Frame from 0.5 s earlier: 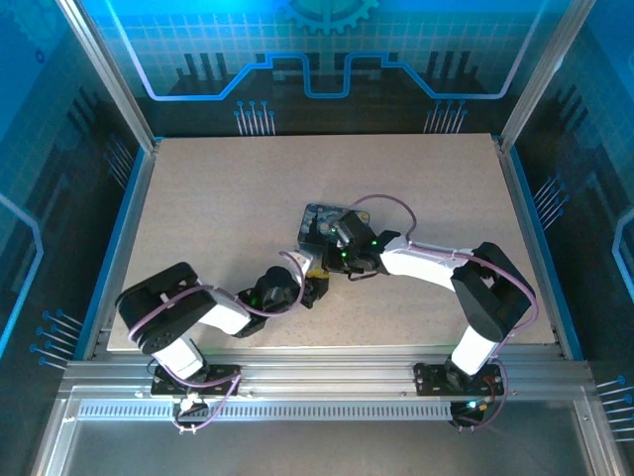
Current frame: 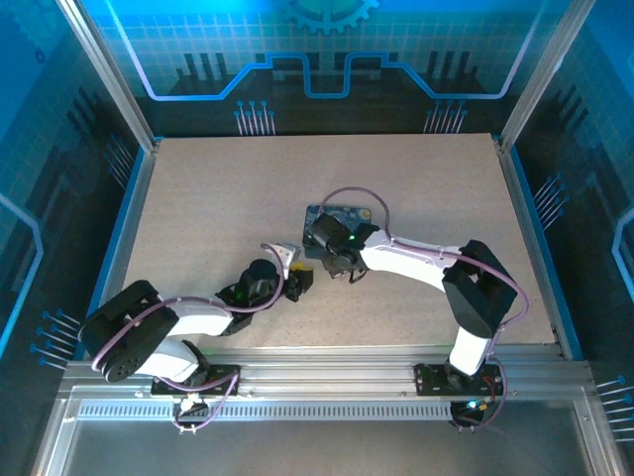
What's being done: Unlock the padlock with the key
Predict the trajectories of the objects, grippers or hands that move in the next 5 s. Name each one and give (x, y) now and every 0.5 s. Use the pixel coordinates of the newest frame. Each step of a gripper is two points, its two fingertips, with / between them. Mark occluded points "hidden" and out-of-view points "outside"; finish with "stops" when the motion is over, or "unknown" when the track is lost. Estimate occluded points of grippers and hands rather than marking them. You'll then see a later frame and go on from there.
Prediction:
robot's left gripper: (302, 265)/(312, 270) (294, 264)/(299, 266) (302, 263)/(307, 264) (305, 261)/(309, 261) (306, 259)/(311, 260) (306, 259)/(311, 260) (305, 260)/(309, 260) (304, 259)/(308, 259) (289, 250)/(298, 252) (232, 251)/(254, 254) (224, 269)/(248, 270)
robot's right gripper: (340, 260)/(342, 259) (339, 261)/(340, 261) (340, 258)/(340, 258) (340, 262)/(340, 262) (345, 255)/(345, 255) (346, 252)/(346, 252) (337, 252)/(337, 252) (328, 248)/(328, 248) (327, 243)/(327, 243) (294, 275)/(294, 275) (277, 290)/(278, 290)

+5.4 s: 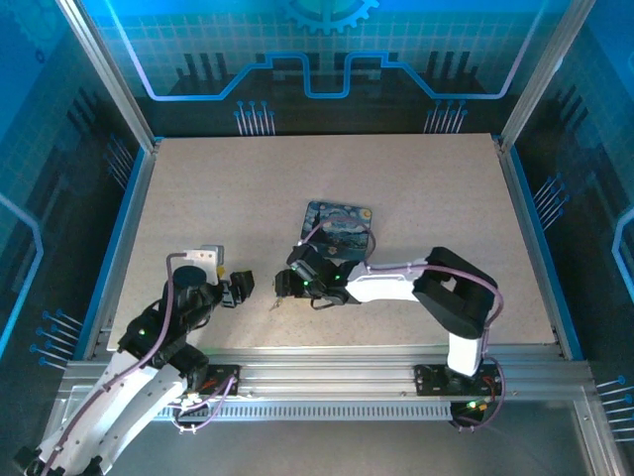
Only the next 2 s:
robot's left gripper: (223, 269)/(249, 271) (222, 238)/(258, 240) (209, 212)/(243, 213) (211, 223)/(245, 225) (208, 222)/(240, 222)
robot's right gripper: (280, 284)/(297, 284) (332, 226)/(370, 223) (432, 233)/(469, 237) (421, 230)/(456, 231) (416, 218)/(451, 217)

